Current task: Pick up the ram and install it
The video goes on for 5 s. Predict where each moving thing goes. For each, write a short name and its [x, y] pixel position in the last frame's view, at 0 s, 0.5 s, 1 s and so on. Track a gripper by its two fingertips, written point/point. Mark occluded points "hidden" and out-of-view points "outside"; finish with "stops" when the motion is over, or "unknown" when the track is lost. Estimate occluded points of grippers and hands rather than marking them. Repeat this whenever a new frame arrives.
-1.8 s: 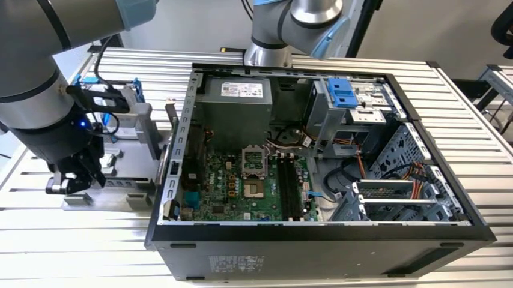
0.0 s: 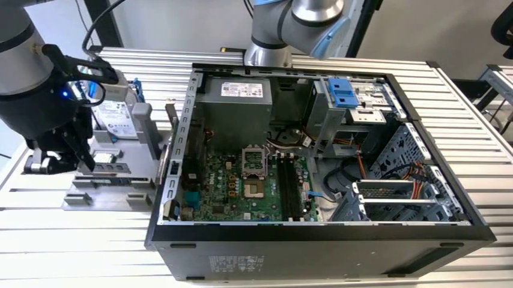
RAM stick: [86, 168] [82, 163] [79, 160] [77, 156] [74, 153] [71, 149] [69, 146] [66, 141] [63, 137] [61, 134] [58, 130]
gripper: [87, 167]/[87, 167] [84, 163]/[84, 163] [81, 159]/[81, 159] [79, 156]/[79, 156] [78, 154]/[78, 154] [75, 151]/[75, 151] [72, 145]/[72, 145] [69, 142]/[69, 142] [66, 137]/[66, 137] [63, 133]/[63, 133] [61, 130]/[61, 130]

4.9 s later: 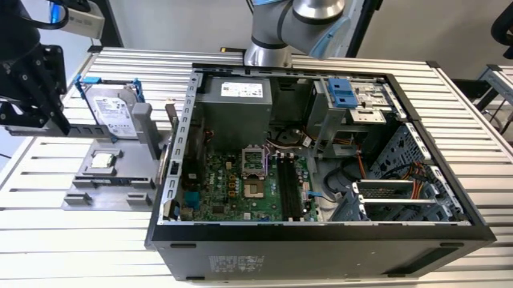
RAM stick: [59, 131] [56, 127] [55, 126] [56, 126] [62, 126] [67, 126] [71, 126] [74, 126] [76, 126] [79, 126] [83, 126]
gripper: [62, 131]/[62, 131] [59, 127]/[59, 127] [58, 125]/[58, 125] [58, 125]/[58, 125] [64, 125]/[64, 125] [69, 125]/[69, 125] [74, 125]/[74, 125] [77, 125]/[77, 125] [80, 125]/[80, 125] [83, 125]/[83, 125] [87, 125]/[87, 125]

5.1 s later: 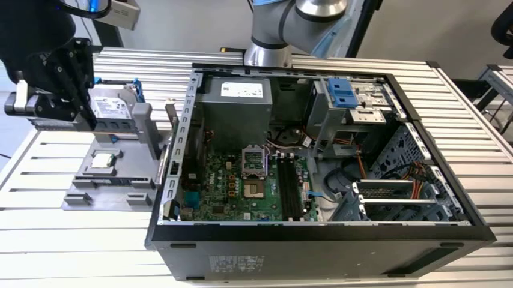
RAM stick: [83, 126] [87, 126] [92, 126] [98, 126] [104, 126] [113, 126] [122, 126] [127, 126] [132, 126] [137, 126] [141, 126]
gripper: [88, 125]/[88, 125] [92, 125]/[92, 125] [96, 125]/[96, 125] [102, 126]/[102, 126] [108, 126]/[108, 126] [117, 126]/[117, 126] [126, 126]/[126, 126] [133, 126]/[133, 126] [139, 126]/[139, 126] [143, 126]/[143, 126] [147, 126]/[147, 126]

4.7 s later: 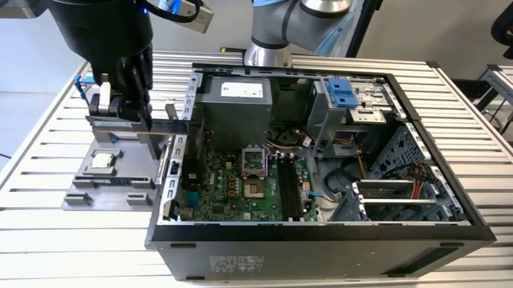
RAM stick: [139, 126] [143, 126] [148, 126] [152, 126] [157, 126] [161, 126] [166, 126] [170, 126] [175, 126] [181, 126] [186, 126]
gripper: [145, 126]/[145, 126] [149, 126]/[149, 126] [154, 126]/[154, 126] [159, 126]/[159, 126] [163, 126]/[163, 126] [167, 127]/[167, 127] [171, 127]/[171, 127] [175, 127]/[175, 127] [180, 127]/[180, 127] [183, 127]/[183, 127] [190, 127]/[190, 127]

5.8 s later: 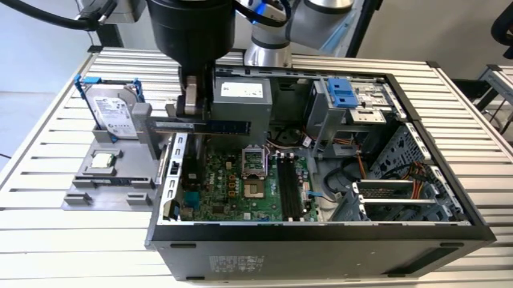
RAM stick: [200, 126] [209, 126] [218, 126] [227, 126] [235, 126] [241, 126] [249, 126] [256, 126] [264, 126] [273, 126] [282, 126]
gripper: [204, 127]/[204, 127] [213, 127]/[213, 127] [223, 127]/[223, 127] [232, 127]/[232, 127] [239, 128]/[239, 128] [246, 128]/[246, 128] [253, 128]/[253, 128] [260, 128]/[260, 128] [267, 128]/[267, 128] [276, 128]/[276, 128] [284, 128]/[284, 128]

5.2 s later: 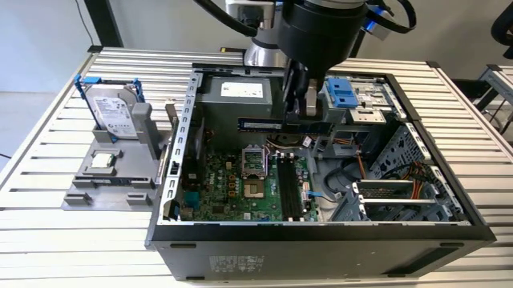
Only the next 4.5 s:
RAM stick: [285, 126] [297, 126] [308, 126] [318, 126] [323, 126] [327, 125] [325, 120] [324, 115] [323, 110] [321, 106]
gripper: [288, 128]/[288, 128] [297, 128]/[297, 128] [305, 128]/[305, 128] [321, 128]/[321, 128] [328, 128]/[328, 128] [330, 128]/[330, 128] [330, 128]/[330, 128] [328, 123]/[328, 123] [325, 115]/[325, 115] [322, 106]/[322, 106]

